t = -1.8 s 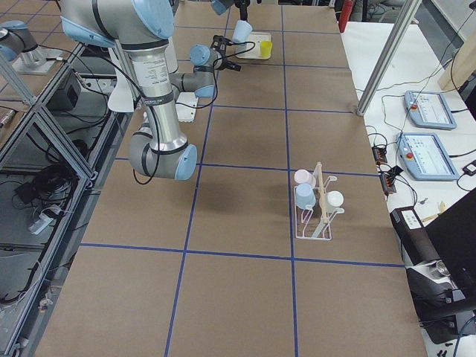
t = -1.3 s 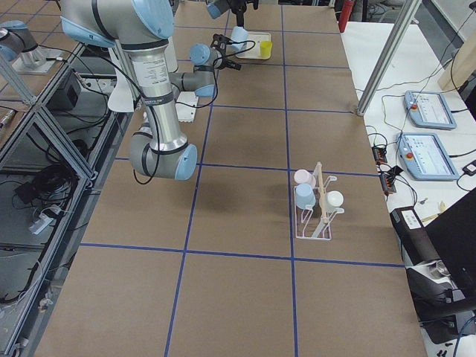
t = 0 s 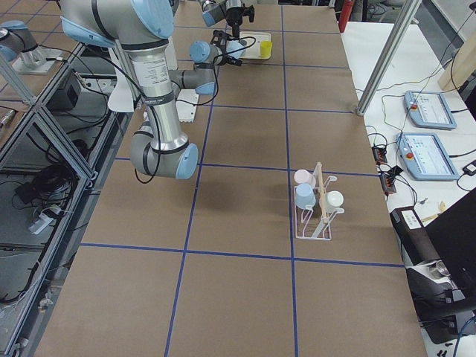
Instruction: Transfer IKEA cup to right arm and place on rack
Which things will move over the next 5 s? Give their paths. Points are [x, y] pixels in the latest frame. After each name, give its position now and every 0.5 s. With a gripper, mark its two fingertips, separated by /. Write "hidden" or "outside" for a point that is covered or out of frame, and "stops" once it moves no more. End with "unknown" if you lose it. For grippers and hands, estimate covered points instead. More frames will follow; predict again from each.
light blue cup: [235, 49] [235, 49] [235, 49] [235, 49] [235, 49] [236, 50] [237, 52] [241, 57] [259, 75] [278, 94] [290, 127]
robot's left gripper: [238, 51]/[238, 51] [238, 51]/[238, 51] [238, 51]/[238, 51] [238, 51]/[238, 51] [238, 51]/[238, 51] [238, 51]/[238, 50] [239, 51]/[239, 44] [244, 47]/[243, 42] [247, 44]/[245, 41] stops
robot's right gripper: [224, 58]/[240, 63] [226, 58]/[241, 63] [226, 57]/[241, 62] [226, 57]/[241, 62] [227, 57]/[240, 62] [229, 59]/[240, 62] [229, 60]/[240, 64] [234, 65]/[245, 68] [252, 81]/[263, 83] [271, 101]/[284, 99] [287, 132]/[302, 126]

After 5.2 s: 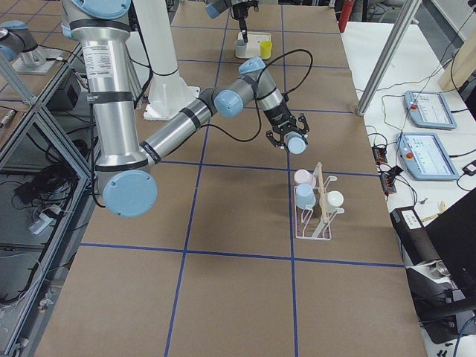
light blue cup: [295, 143] [298, 161] [303, 174] [306, 185] [306, 192] [305, 198] [307, 201] [309, 205] [308, 209] [307, 212] [307, 213]
robot's left gripper: [247, 44]/[246, 40] [247, 44]/[246, 41] [247, 44]/[246, 41] [247, 44]/[246, 41] [247, 45]/[246, 41] [247, 45]/[246, 41] [247, 45]/[246, 41] [247, 45]/[246, 41] [247, 45]/[246, 41] [248, 43]/[246, 40] [253, 29]/[249, 29]
robot's right gripper: [290, 151]/[306, 143] [290, 180]/[307, 171] [297, 189]/[313, 179] [303, 194]/[319, 183] [303, 200]/[318, 189] [303, 203]/[317, 193] [305, 209]/[319, 198] [307, 209]/[320, 198] [305, 210]/[323, 195] [308, 199]/[325, 183] [296, 177]/[315, 162]

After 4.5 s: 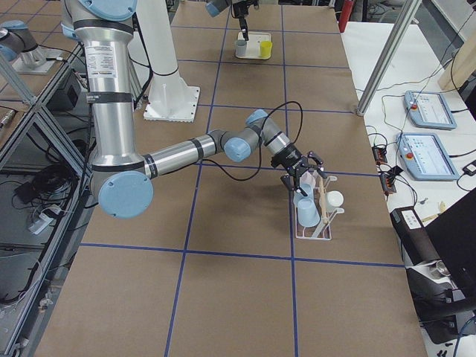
grey cup: [241, 48] [241, 48] [241, 48] [241, 48] [241, 48] [241, 46] [241, 44] [242, 41] [245, 36] [248, 32] [245, 39]
robot's left gripper: [248, 42]/[246, 39] [253, 28]/[249, 29] [258, 26]/[254, 30] [254, 33]/[250, 37] [248, 38]/[245, 43] [246, 43]/[245, 44] [246, 43]/[245, 43] [245, 35]/[245, 35] [247, 31]/[247, 31] [251, 31]/[251, 31] [249, 40]/[249, 40]
robot's right gripper: [307, 197]/[325, 181] [295, 175]/[314, 161] [275, 151]/[296, 146] [261, 126]/[279, 127] [259, 122]/[277, 125] [258, 123]/[276, 125] [258, 123]/[276, 126] [256, 117]/[274, 119] [245, 97]/[262, 100] [233, 84]/[250, 87] [227, 78]/[243, 81]

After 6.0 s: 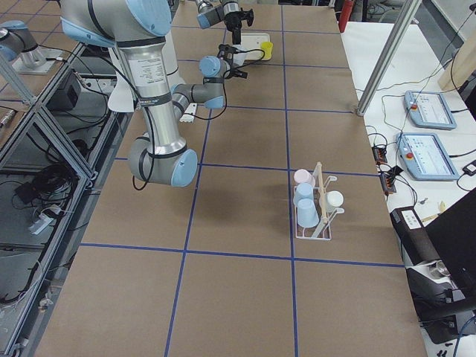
grey cup: [239, 54] [238, 56] [237, 57] [237, 58] [237, 58] [237, 58] [238, 59] [245, 64] [270, 84] [295, 107] [319, 131]
robot's left gripper: [240, 55]/[240, 55] [237, 59]/[237, 59] [237, 60]/[237, 60] [237, 61]/[237, 61] [238, 62]/[238, 62] [238, 62]/[238, 61] [238, 61]/[239, 56] [244, 57]/[245, 51] [252, 42]/[250, 41] [254, 34]/[251, 36] [254, 34]/[251, 35]
robot's right gripper: [228, 71]/[244, 75] [228, 70]/[244, 74] [228, 69]/[244, 74] [228, 69]/[244, 73] [228, 69]/[243, 72] [230, 69]/[242, 72] [230, 69]/[242, 72] [236, 74]/[248, 77] [260, 92]/[271, 94] [288, 116]/[302, 113] [314, 142]/[331, 135]

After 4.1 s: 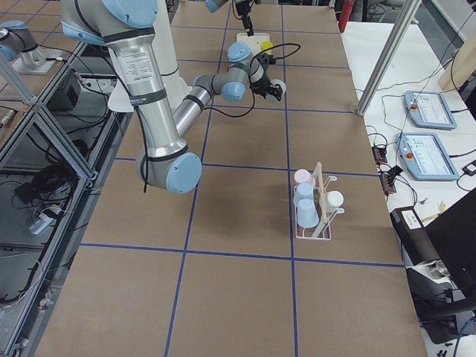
grey cup: [276, 88] [300, 112] [325, 136] [333, 150] [336, 161] [339, 171] [337, 177] [334, 182] stops
robot's right gripper: [266, 97]/[278, 98] [294, 121]/[309, 117] [319, 148]/[336, 140] [336, 163]/[352, 154] [339, 177]/[355, 168] [337, 181]/[353, 172] [334, 182]/[349, 173] [331, 184]/[346, 175] [328, 184]/[347, 172] [328, 169]/[348, 155] [308, 147]/[328, 137]

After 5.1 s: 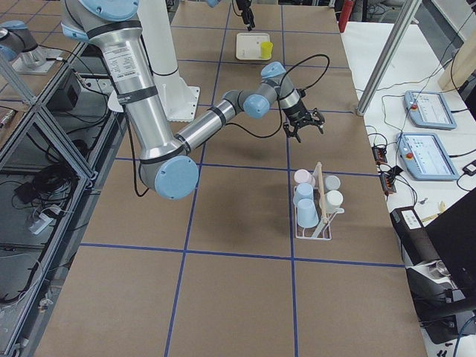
yellow cup: [266, 49] [266, 49] [266, 49] [266, 49] [266, 49] [266, 49] [266, 49] [266, 46] [266, 41] [267, 35] [262, 39]
robot's left gripper: [254, 29]/[251, 32] [260, 33]/[259, 36] [264, 36]/[263, 40] [265, 36]/[264, 40] [266, 37]/[265, 41] [268, 40]/[268, 43] [270, 42]/[270, 44] [270, 43]/[270, 43] [273, 36]/[273, 36] [271, 27]/[271, 27] [268, 31]/[268, 31]
robot's right gripper: [302, 142]/[322, 134] [272, 116]/[290, 114] [262, 105]/[278, 106] [261, 105]/[278, 105] [261, 105]/[278, 105] [262, 106]/[278, 106] [261, 106]/[278, 107] [261, 106]/[278, 107] [259, 105]/[275, 105] [257, 99]/[273, 102] [254, 101]/[269, 104]

